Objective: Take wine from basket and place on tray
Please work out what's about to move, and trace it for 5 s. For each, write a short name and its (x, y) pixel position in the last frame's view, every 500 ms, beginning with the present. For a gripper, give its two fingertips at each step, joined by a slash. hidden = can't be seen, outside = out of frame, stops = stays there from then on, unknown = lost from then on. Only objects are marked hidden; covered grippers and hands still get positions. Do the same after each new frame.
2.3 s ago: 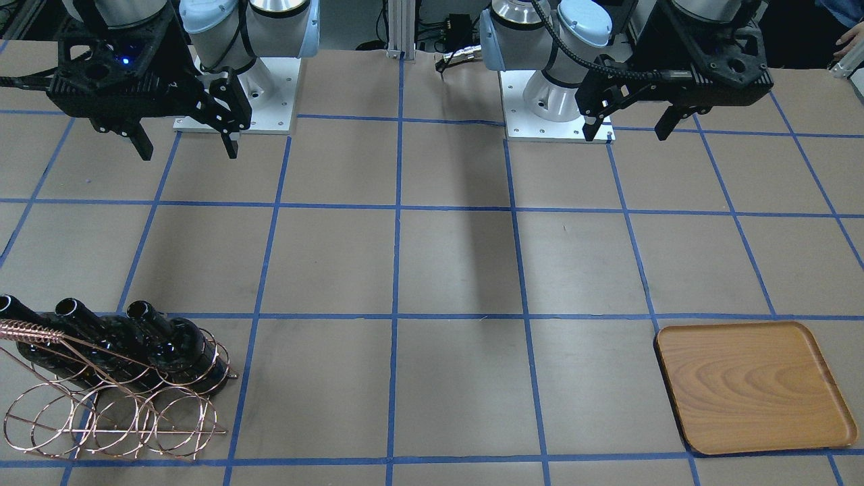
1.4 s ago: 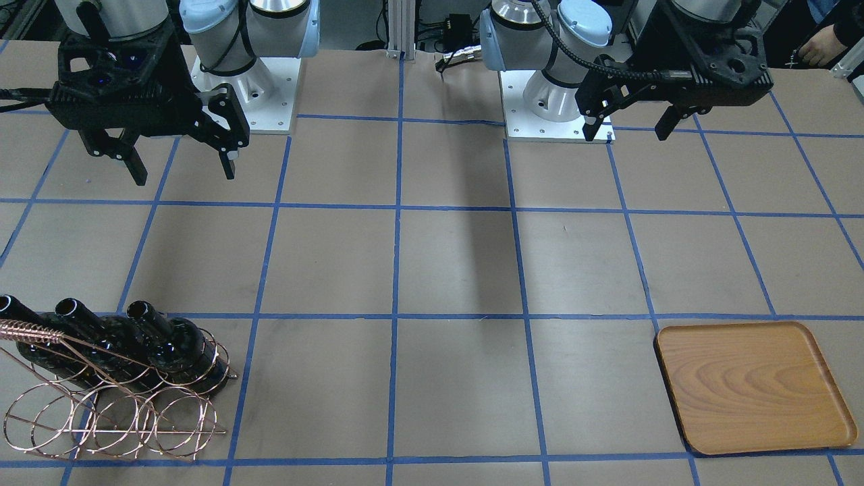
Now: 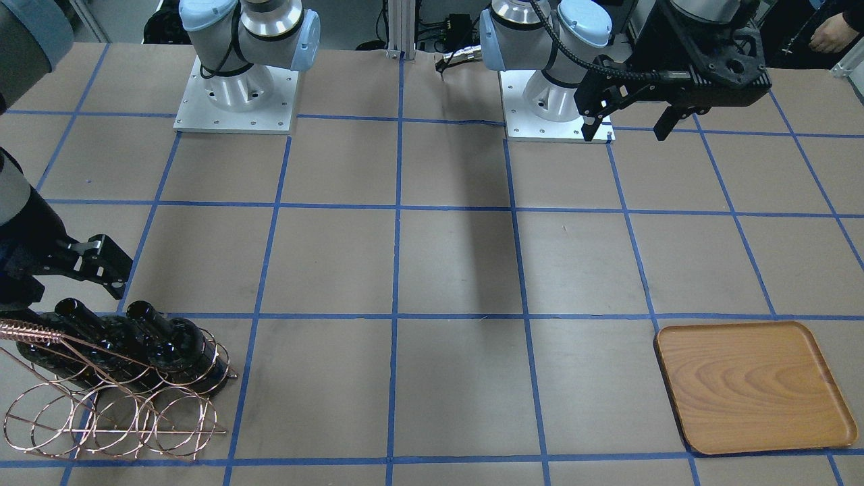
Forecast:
dark wine bottle: (115, 347) (115, 347) (115, 347) (115, 347) (115, 347) (109, 337) (105, 270) (129, 212) (260, 222) (391, 232) (416, 238)
robot's left gripper: (658, 131)/(590, 132) (658, 131)/(590, 133) (658, 132)/(590, 133) (657, 133)/(589, 134) (656, 134)/(589, 136) (657, 134)/(589, 136) (657, 134)/(589, 135) (657, 134)/(589, 135) (657, 134)/(589, 135) (660, 134)/(593, 135) (690, 137)/(622, 139)
robot's right gripper: (121, 280)/(44, 282) (117, 304)/(41, 306) (110, 310)/(61, 312) (106, 311)/(70, 313) (104, 310)/(78, 312) (87, 303)/(58, 304) (45, 231)/(12, 231) (94, 146)/(62, 143) (275, 155)/(248, 153) (400, 185)/(377, 182) (430, 193)/(409, 190)

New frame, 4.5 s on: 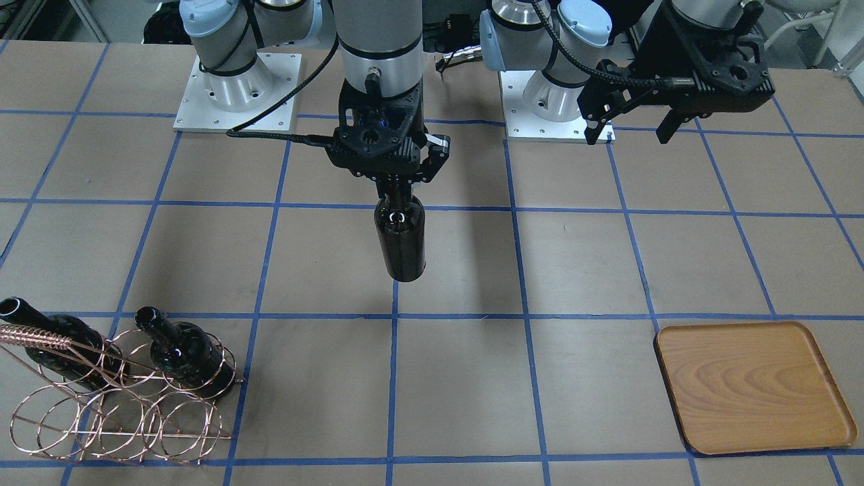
dark wine bottle: (400, 232) (417, 238) (435, 244) (447, 250) (452, 256) (458, 263) (462, 267) (462, 267) (462, 267) (470, 267) (511, 264)
robot's left gripper: (662, 134)/(594, 136) (691, 137)/(623, 139) (689, 136)/(622, 137) (687, 135)/(621, 136) (686, 135)/(620, 136) (655, 146)/(590, 148) (557, 186)/(494, 184) (517, 216)/(459, 212) (503, 220)/(452, 216) (489, 219)/(466, 217) (511, 219)/(491, 218)
robot's right gripper: (402, 186)/(380, 184) (431, 193)/(410, 190) (442, 200)/(423, 195) (448, 211)/(429, 207) (476, 210)/(430, 204) (400, 183)/(330, 185) (249, 148)/(166, 152) (220, 141)/(136, 142) (229, 134)/(150, 136) (245, 129)/(168, 134) (246, 131)/(169, 136)

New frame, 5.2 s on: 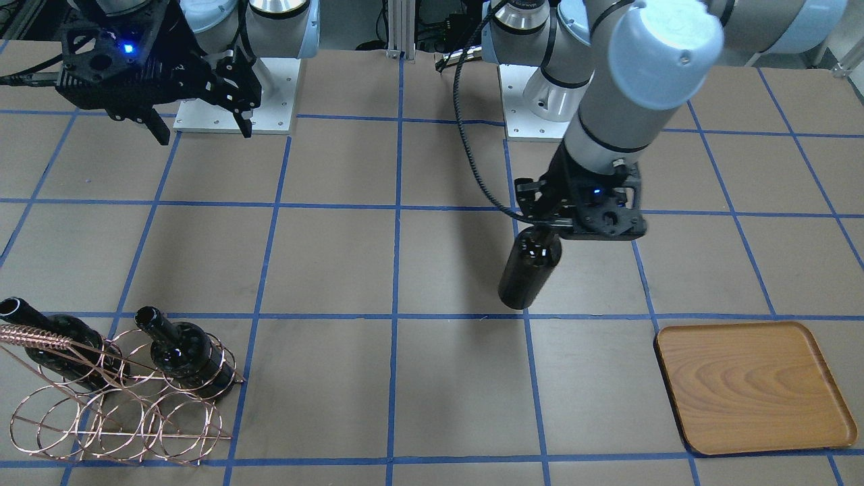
dark wine bottle: (531, 263) (641, 288) (752, 312) (787, 328) (792, 339) (791, 349) (792, 361) stops
robot's left gripper: (563, 213)/(541, 213) (716, 213)/(693, 212) (828, 254)/(803, 251) (852, 286)/(827, 283) (851, 293)/(828, 290) (850, 302)/(827, 299) outside/(817, 297) outside/(812, 278) (804, 239)/(737, 239) (695, 201)/(626, 204) (644, 174)/(577, 172)
robot's right gripper: (246, 131)/(169, 136) (244, 132)/(167, 136) (241, 132)/(163, 136) (240, 132)/(162, 136) (240, 133)/(162, 137) (239, 133)/(161, 137) (231, 135)/(153, 138) stops

